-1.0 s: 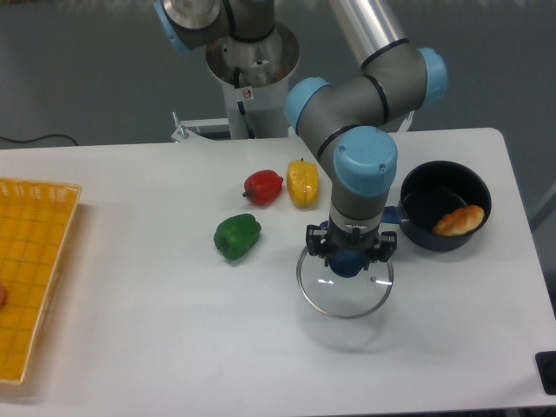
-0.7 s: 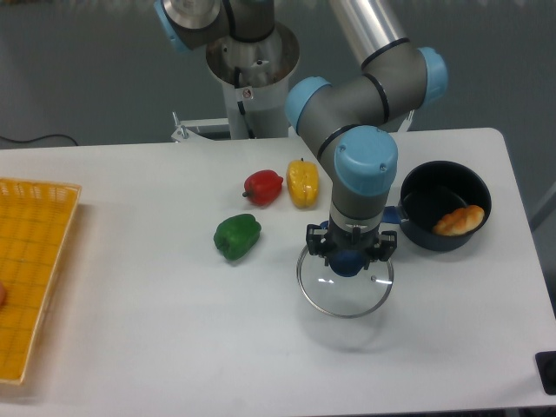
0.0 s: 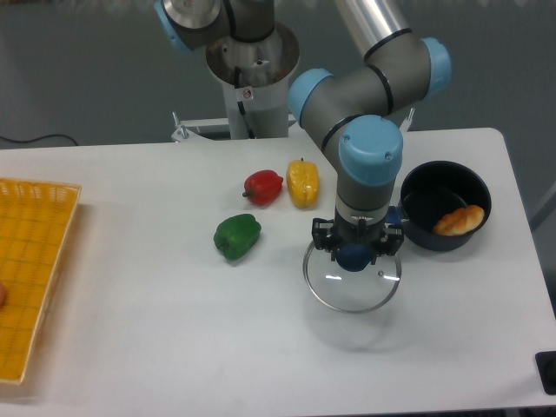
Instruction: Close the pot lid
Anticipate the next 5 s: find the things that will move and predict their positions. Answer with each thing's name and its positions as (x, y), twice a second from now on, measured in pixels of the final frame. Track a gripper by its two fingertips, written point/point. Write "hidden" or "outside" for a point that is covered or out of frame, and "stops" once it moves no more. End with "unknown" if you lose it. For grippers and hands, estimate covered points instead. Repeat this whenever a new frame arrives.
glass pot lid with blue knob: (352, 272) (362, 262) (372, 250) (391, 238) (411, 226) (428, 215) (436, 210) (442, 206) (447, 202) (450, 200) (452, 199)
gripper: (374, 261)/(345, 258) (383, 253)/(353, 250) (393, 240)/(364, 236) (408, 231)/(379, 226) (436, 217)/(406, 212) (452, 208)/(423, 202) (461, 202)/(431, 196) (468, 198)/(438, 191) (473, 196)/(444, 189) (478, 194)/(450, 187) (480, 193)/(452, 185)

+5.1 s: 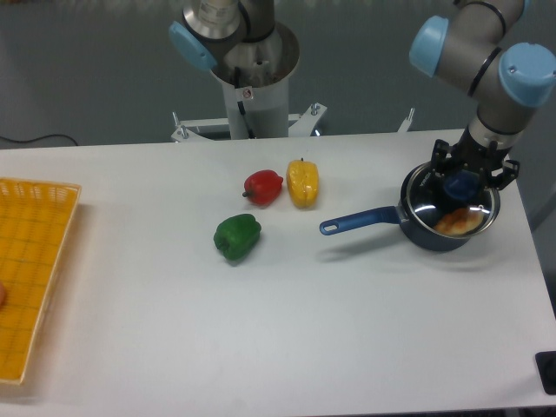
gripper: (481, 192)/(453, 185) (480, 195)/(452, 188) (479, 194)/(451, 187) (475, 193)/(448, 186) (471, 193)/(444, 185) (472, 193)/(444, 185) (478, 193)/(440, 182) (484, 192)/(437, 179) (490, 181)/(439, 169) (485, 178)/(433, 165) (461, 187)/(416, 162)

